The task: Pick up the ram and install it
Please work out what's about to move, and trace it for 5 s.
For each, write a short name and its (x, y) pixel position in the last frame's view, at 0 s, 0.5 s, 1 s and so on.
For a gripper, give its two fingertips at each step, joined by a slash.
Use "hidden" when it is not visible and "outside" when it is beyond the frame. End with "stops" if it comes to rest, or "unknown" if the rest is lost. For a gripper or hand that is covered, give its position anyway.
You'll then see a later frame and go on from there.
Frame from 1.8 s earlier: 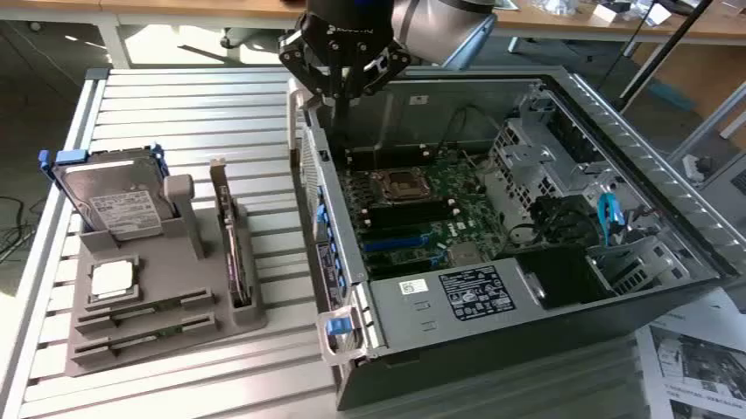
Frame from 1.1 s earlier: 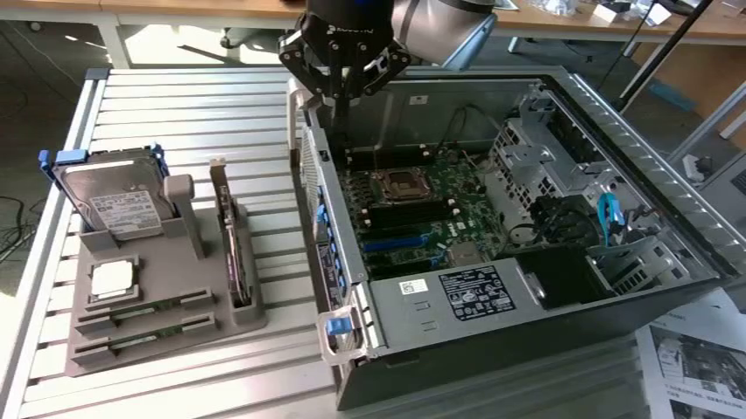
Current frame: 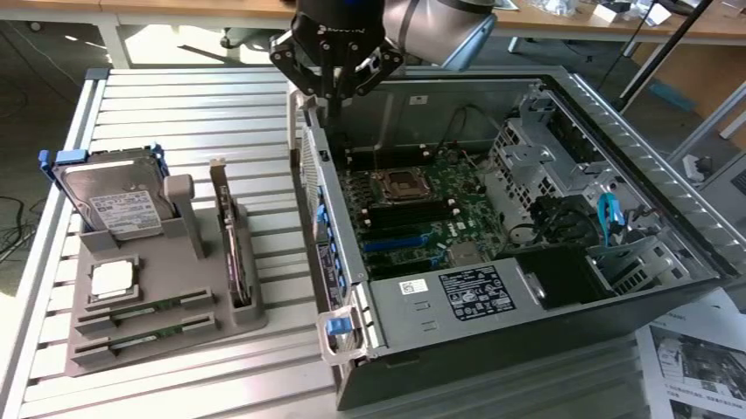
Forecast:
gripper: (334, 118)/(333, 118) (326, 119)/(325, 119) (313, 119)/(312, 119) (302, 120)/(302, 120) (293, 120)/(293, 120) (288, 121)/(287, 121) (277, 121)/(277, 121) (269, 122)/(269, 122) (261, 122)/(261, 122) (256, 122)/(255, 122) (234, 123)/(234, 123)

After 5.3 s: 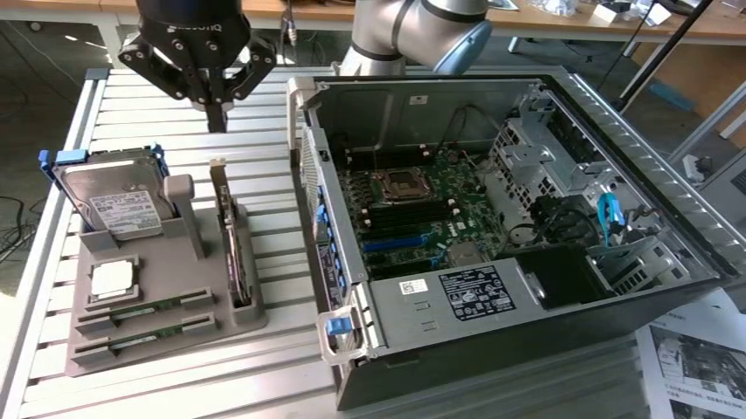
gripper: (222, 124)/(221, 124) (205, 125)/(205, 125) (199, 125)/(198, 125) (199, 125)/(198, 125) (199, 127)/(198, 127) (199, 131)/(198, 131) (199, 135)/(198, 135) (199, 140)/(198, 140) (199, 146)/(199, 146) (199, 151)/(199, 151) (199, 155)/(199, 155)

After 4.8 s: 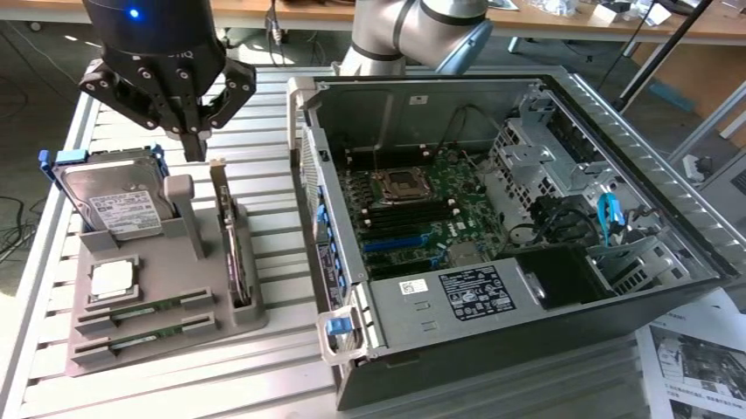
gripper: (199, 153)/(199, 153) (199, 159)/(199, 159) (200, 165)/(199, 165) (200, 171)/(199, 171) (200, 175)/(199, 175) (200, 181)/(199, 181) (200, 187)/(199, 187) (200, 194)/(199, 194) (200, 200)/(199, 200) stops

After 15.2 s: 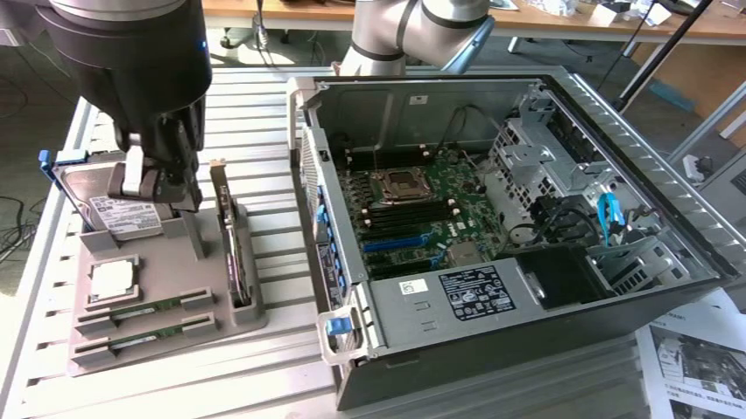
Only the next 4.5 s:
gripper: (188, 203)/(188, 203) (187, 203)/(187, 204) (187, 203)/(187, 204) (186, 204)/(186, 204) (186, 204)/(186, 204) (186, 204)/(186, 204) (187, 195)/(186, 213) (187, 192)/(185, 216) (183, 192)/(181, 217) (176, 193)/(173, 218)

